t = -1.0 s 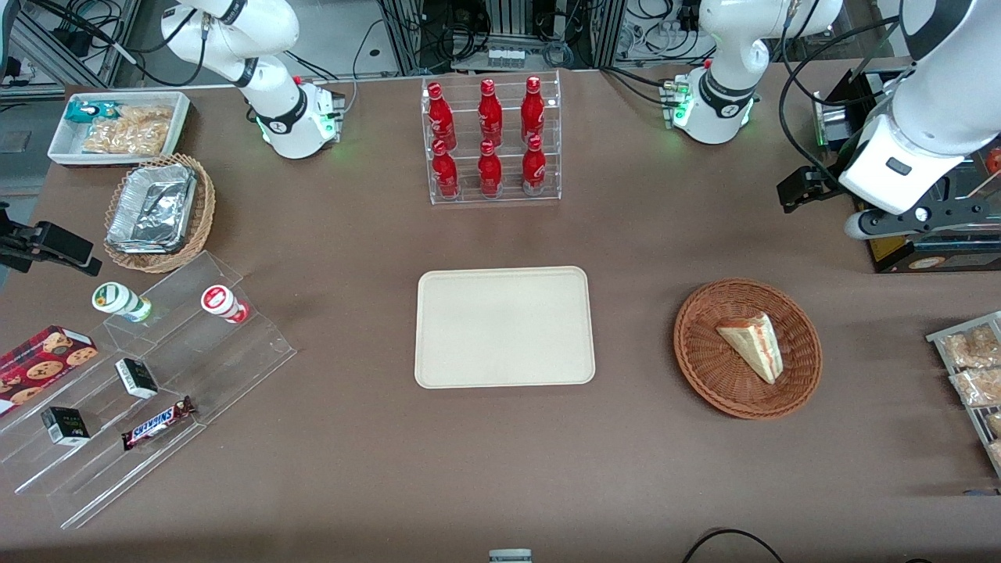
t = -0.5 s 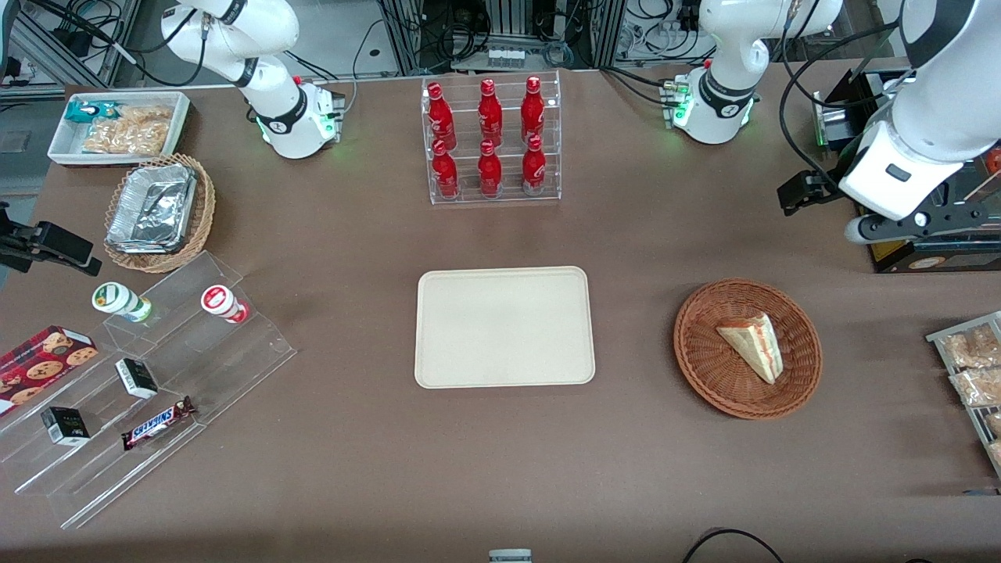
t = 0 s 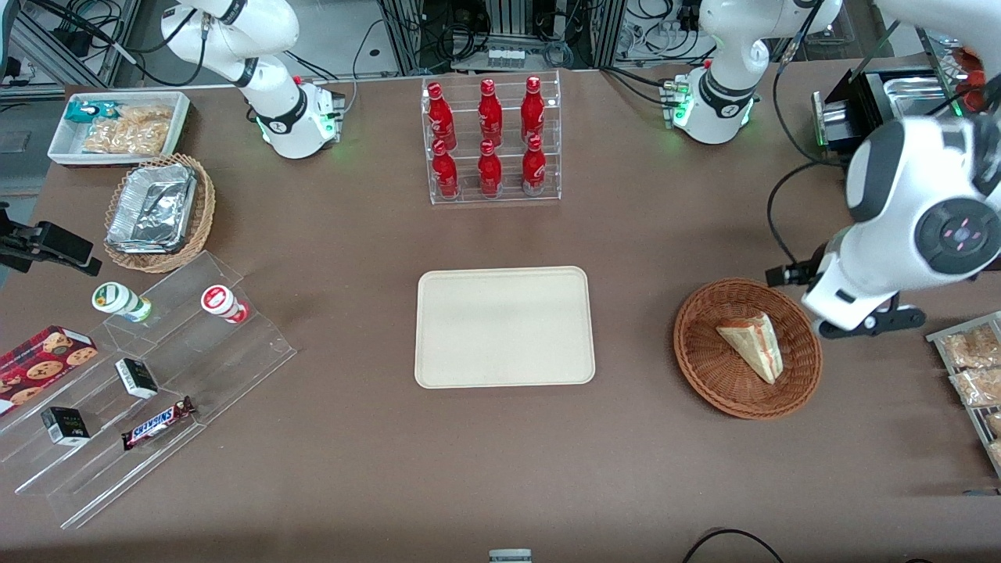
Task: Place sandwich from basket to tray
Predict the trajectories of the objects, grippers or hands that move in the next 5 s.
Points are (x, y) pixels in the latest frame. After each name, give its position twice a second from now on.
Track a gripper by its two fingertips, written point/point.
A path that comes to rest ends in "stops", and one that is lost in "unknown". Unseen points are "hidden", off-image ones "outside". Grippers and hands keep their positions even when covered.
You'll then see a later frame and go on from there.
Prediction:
triangular sandwich: (754, 344) (754, 344) (754, 344) (754, 344) (747, 348) (712, 360) (623, 346) (540, 333) (531, 333) (521, 333) (516, 333)
gripper: (779, 281)/(835, 271) (767, 316)/(811, 293) (747, 344)/(783, 319) (736, 348)/(769, 323) (739, 343)/(752, 331) (700, 348)/(708, 343) (608, 321)/(616, 319) (529, 312)/(539, 311) (510, 316)/(524, 313) (503, 324)/(538, 318) (548, 344)/(594, 330)

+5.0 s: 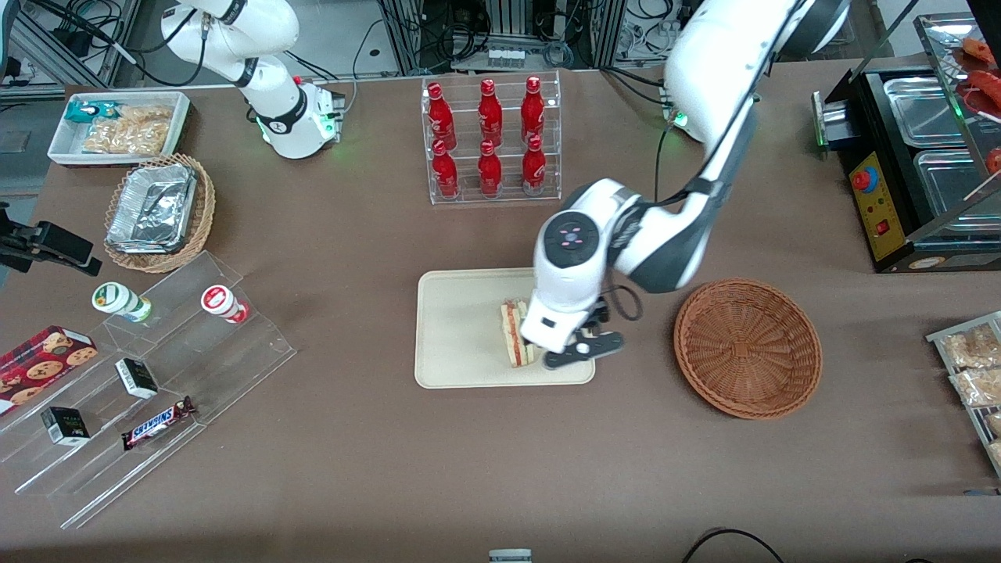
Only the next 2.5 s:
gripper: (542, 343)/(587, 330) (687, 328)/(741, 313) (799, 248)/(864, 238) (810, 223)/(878, 213) (819, 210)/(887, 201) (817, 184)/(885, 179)

